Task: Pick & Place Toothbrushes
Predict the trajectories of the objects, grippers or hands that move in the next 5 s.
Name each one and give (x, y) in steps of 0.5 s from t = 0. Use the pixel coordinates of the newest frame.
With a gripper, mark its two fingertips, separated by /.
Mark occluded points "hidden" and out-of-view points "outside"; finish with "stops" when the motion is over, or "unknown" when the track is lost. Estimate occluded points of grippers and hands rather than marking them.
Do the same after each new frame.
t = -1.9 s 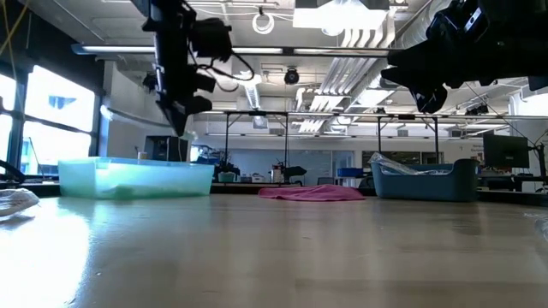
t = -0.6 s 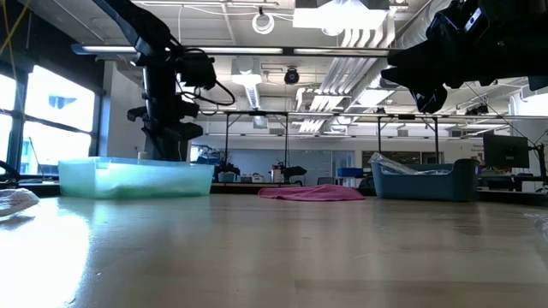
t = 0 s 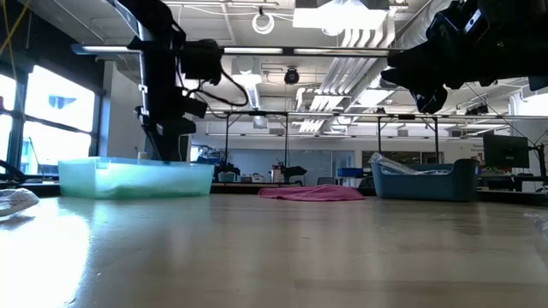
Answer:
translucent turquoise bin: (136, 178) (156, 179) stops
wrapped purple toothbrush: (12, 204) (12, 204) (12, 204) (12, 204) (12, 204) (12, 204) (12, 204) (14, 205) (18, 207) (28, 209) (56, 213)
robot's left gripper: (162, 160)/(164, 162) (175, 149)/(175, 152) (187, 149)/(188, 151) (227, 138)/(228, 138) (149, 150)/(150, 148) (34, 135)/(40, 129) outside outside (15, 192)/(21, 194) (32, 204)/(38, 206) (103, 205)/(107, 205)

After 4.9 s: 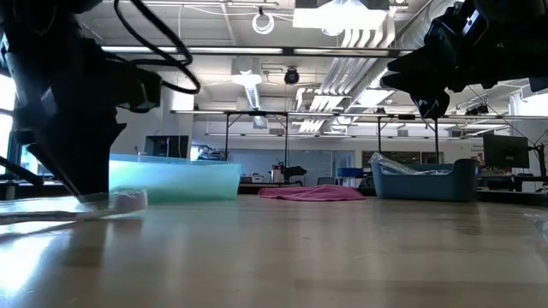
wrapped purple toothbrush: (53, 213) (68, 215) stops
robot's left gripper: (92, 206)/(96, 207) (139, 192)/(142, 193) (131, 144)/(134, 140) outside outside outside outside outside outside outside outside

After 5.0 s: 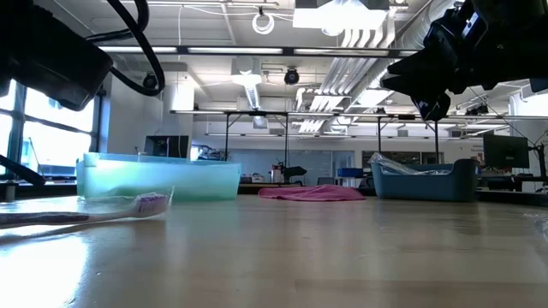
wrapped purple toothbrush: (68, 215) (75, 215) (82, 214) (86, 212) (132, 172) (214, 101) (289, 92) (319, 75) (325, 76) (331, 77) (337, 78)
robot's left gripper: outside outside outside outside outside (156, 126)/(156, 126) (248, 117)/(249, 117) (290, 99)/(291, 99) (307, 105)/(308, 104) stops
robot's right gripper: (386, 72)/(383, 84) (386, 72)/(383, 84) (386, 72)/(383, 84) (386, 72)/(383, 84) (386, 72)/(383, 84) (386, 72)/(383, 84) (386, 72)/(383, 84) (386, 71)/(383, 83) (386, 67)/(382, 80) (374, 91)/(373, 102) (366, 110)/(366, 120)

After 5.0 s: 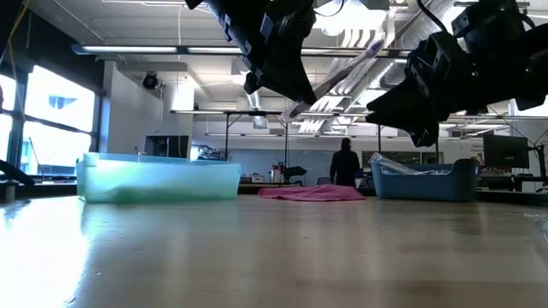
wrapped purple toothbrush: (337, 78) (339, 76) (341, 74) (341, 74) (341, 74) (344, 88) (346, 92) (346, 93) (346, 95) (345, 101) (344, 107)
robot's left gripper: (307, 105)/(308, 104) (307, 105)/(308, 104) (310, 102)/(310, 101) (311, 101)/(312, 100) (311, 100)/(311, 99) (317, 122)/(317, 121) (317, 121)/(320, 117) (315, 123)/(322, 116) (313, 126)/(324, 114) (315, 124)/(324, 114) (309, 97)/(307, 90)
robot's right gripper: (366, 110)/(366, 120) (363, 65)/(357, 84) (365, 48)/(359, 66) (354, 48)/(350, 63) (341, 56)/(339, 64) (340, 65)/(340, 66) (340, 64)/(340, 64) (340, 64)/(340, 64) (340, 66)/(340, 66) (340, 66)/(340, 66) (338, 77)/(338, 77)

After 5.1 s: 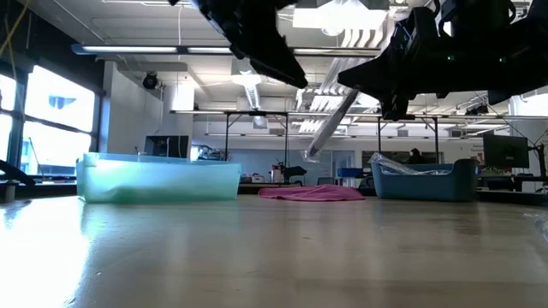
wrapped purple toothbrush: (343, 108) (344, 112) (344, 115) (330, 100) (382, 47) hidden hidden hidden hidden hidden hidden
robot's left gripper: (305, 88)/(302, 80) (224, 74)/(212, 63) (169, 65)/(150, 56) (138, 76)/(116, 69) stops
robot's right gripper: (338, 78)/(338, 79) (338, 84)/(338, 84) (338, 87)/(338, 87) (327, 72)/(327, 72) (351, 34)/(351, 34) (483, 37)/(483, 37) outside outside outside outside outside

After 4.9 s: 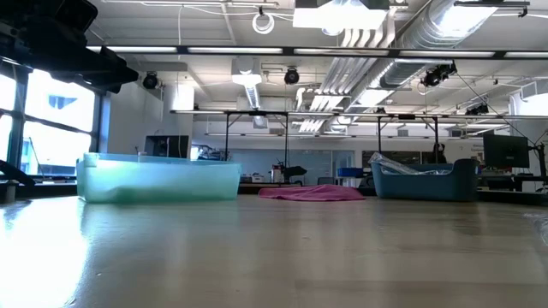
robot's left gripper: (135, 76)/(113, 66) (135, 76)/(113, 66) (135, 75)/(113, 67) (135, 75)/(113, 67) (135, 75)/(113, 66) (135, 75)/(113, 67) (135, 75)/(113, 66) (134, 77)/(112, 69) (126, 97)/(104, 86) (123, 102)/(101, 92) (121, 105)/(99, 96)
robot's right gripper: outside outside (492, 44)/(499, 52) (394, 9)/(397, 21) (367, 30)/(371, 38) (352, 19)/(354, 28) outside outside outside (546, 77)/(527, 88) outside/(541, 44)

